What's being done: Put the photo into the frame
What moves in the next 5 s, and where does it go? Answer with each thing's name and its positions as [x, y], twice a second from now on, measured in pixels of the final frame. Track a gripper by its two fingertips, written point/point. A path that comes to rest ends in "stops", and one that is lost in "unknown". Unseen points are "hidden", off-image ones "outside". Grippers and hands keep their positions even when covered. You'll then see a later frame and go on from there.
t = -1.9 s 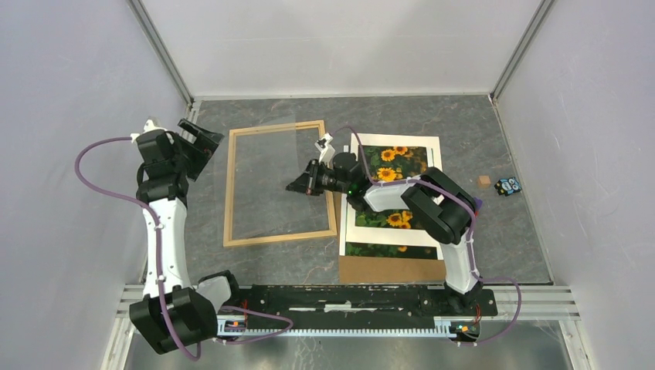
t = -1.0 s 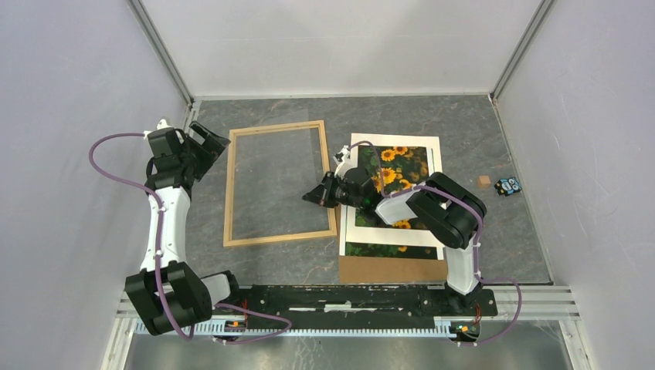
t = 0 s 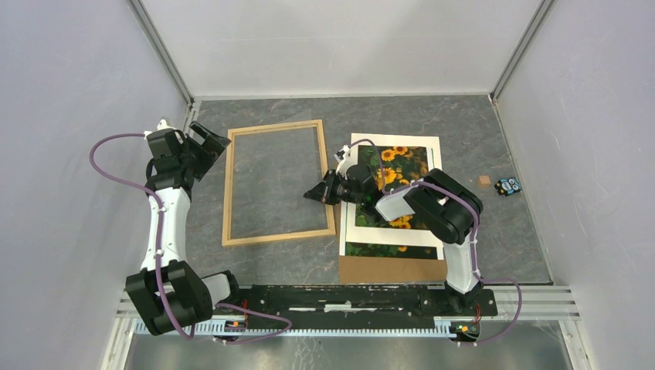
robot's left gripper: [212, 162]/[228, 141] [213, 161]/[228, 140] [213, 162]/[229, 141] [212, 163]/[228, 142] [213, 163]/[228, 142] [206, 179]/[219, 156] [215, 193]/[226, 169] [244, 135]/[257, 116] [281, 119]/[295, 103] [275, 127]/[291, 108] [283, 185]/[306, 176]
robot's right gripper: [304, 195]/[304, 195] [300, 194]/[302, 194] [298, 194]/[305, 194] [302, 193]/[318, 190] [306, 188]/[325, 182] [308, 186]/[329, 177] [318, 169]/[335, 166] [314, 167]/[325, 167] [311, 165]/[325, 165] [315, 164]/[328, 163] [332, 170]/[352, 163]

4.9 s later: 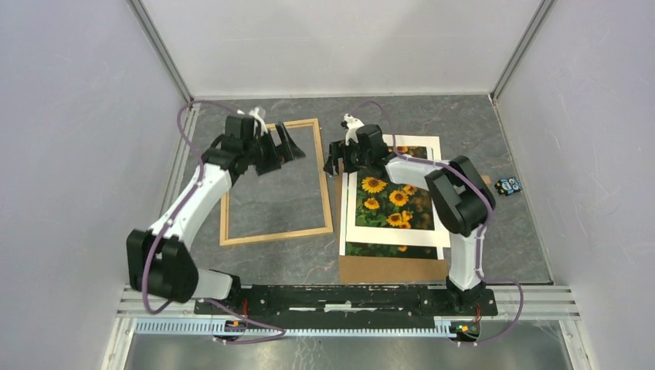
robot's left gripper: [281, 166]/[303, 155] [306, 221]/[327, 218] [346, 225]/[368, 223] [346, 225]/[370, 223] [343, 222]/[368, 219] [349, 225]/[373, 220] [362, 222]/[384, 216] [347, 219]/[372, 215] [346, 226]/[370, 221] stops
robot's right gripper: [324, 168]/[343, 163] [369, 191]/[392, 184] [422, 211]/[449, 216] [427, 217]/[453, 223] [425, 214]/[450, 221] [423, 213]/[447, 220] [420, 213]/[444, 219] [423, 219]/[446, 226] [422, 223]/[444, 231] [410, 221]/[430, 229] [433, 214]/[459, 226]

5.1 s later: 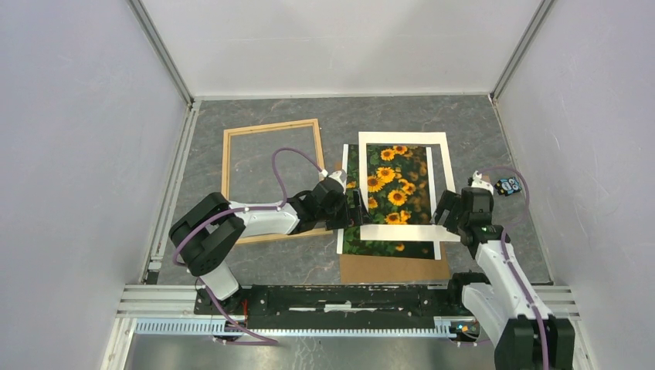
robot's left gripper: [349, 225]/[372, 222] [356, 229]/[378, 224] [361, 228]/[381, 221] [366, 227]/[381, 216] [359, 228]/[375, 217] [358, 228]/[374, 217] [355, 228]/[375, 221] [370, 217]/[391, 214] [374, 233]/[394, 229] [369, 223]/[391, 222] [363, 223]/[385, 225]
robot's right gripper: [435, 215]/[462, 226] [433, 219]/[458, 228] [428, 215]/[453, 223] [426, 214]/[451, 222] [418, 217]/[443, 223] [423, 218]/[447, 232] [439, 203]/[464, 221] [419, 198]/[444, 202] [430, 206]/[455, 223] [442, 209]/[457, 234] [443, 218]/[455, 242]

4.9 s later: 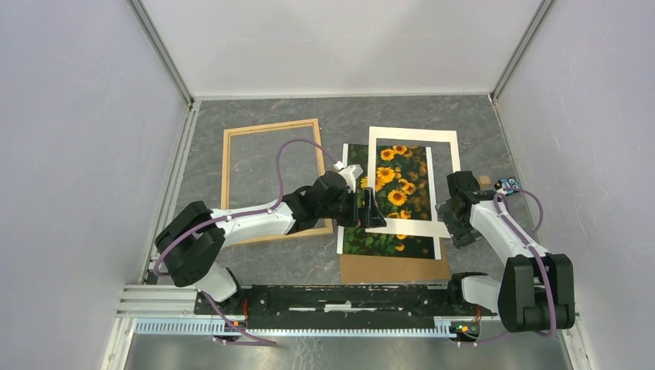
white mat border: [413, 181] [413, 181] [412, 180] [412, 180] [412, 180] [412, 180] [416, 178] [433, 178] stops
robot's left gripper: [363, 223]/[385, 224] [359, 224]/[381, 227] [357, 223]/[380, 226] [360, 226]/[382, 229] [362, 232]/[380, 222] [362, 226]/[378, 213] [373, 223]/[388, 211] [378, 226]/[392, 213] [376, 227]/[391, 215] [369, 218]/[390, 213] [351, 203]/[374, 197]
robot's right gripper: [443, 217]/[455, 242] [445, 221]/[454, 244] [444, 221]/[454, 241] [443, 221]/[453, 241] [443, 221]/[452, 240] [443, 221]/[452, 239] [443, 222]/[452, 239] [439, 214]/[455, 239] [442, 214]/[459, 237] [426, 192]/[451, 202] [389, 178]/[412, 178]

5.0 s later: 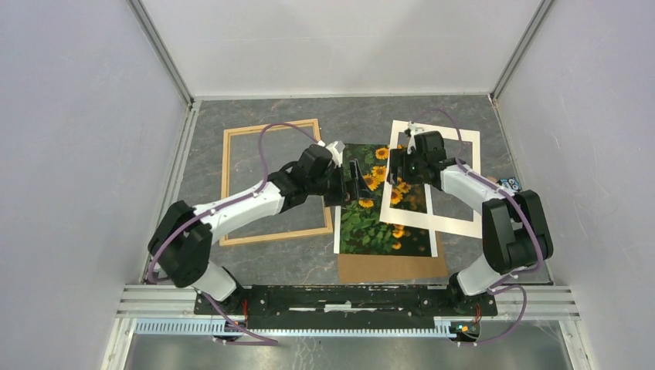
white mat border: [434, 178] [434, 178] [433, 178] [430, 178] [426, 177] [416, 175] [412, 176] [410, 175] [407, 176] [403, 183] [400, 189]
robot's left gripper: [352, 202]/[374, 197] [374, 156]/[395, 148] [384, 142]/[403, 135] [377, 154]/[393, 146] [369, 158]/[383, 147] [368, 157]/[381, 144] [369, 155]/[377, 142] [368, 150]/[370, 147] [363, 149]/[363, 149] [366, 146]/[366, 146] [364, 151]/[364, 151]
robot's right gripper: [389, 178]/[412, 178] [396, 146]/[409, 149] [402, 138]/[410, 142] [395, 137]/[402, 140] [379, 140]/[385, 143] [371, 146]/[375, 150] [367, 148]/[370, 152] [371, 150]/[376, 153] [369, 152]/[390, 150] [361, 194]/[382, 182] [372, 197]/[382, 192]

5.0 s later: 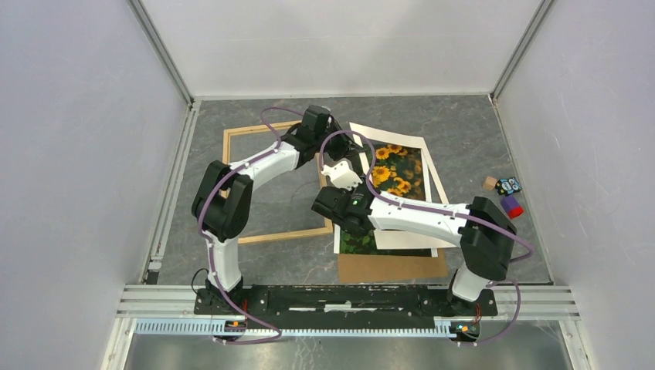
white mat border: [400, 189] [402, 186] [406, 164] [347, 105] [297, 133] [294, 166] [281, 178] [275, 179] stops
robot's left gripper: [364, 151]/[364, 151] [357, 152]/[364, 145] [329, 128]/[353, 118] [299, 118]/[323, 113] [250, 111]/[275, 109] [280, 120]/[307, 116] stops
robot's right gripper: [371, 198]/[382, 192] [384, 192]/[384, 192] [416, 164]/[416, 164] [350, 110]/[350, 110] [318, 142]/[318, 142] [325, 168]/[325, 168] [315, 176]/[315, 176] [306, 177]/[306, 177] [305, 178]/[305, 178] [301, 175]/[310, 176] [305, 177]/[322, 176]

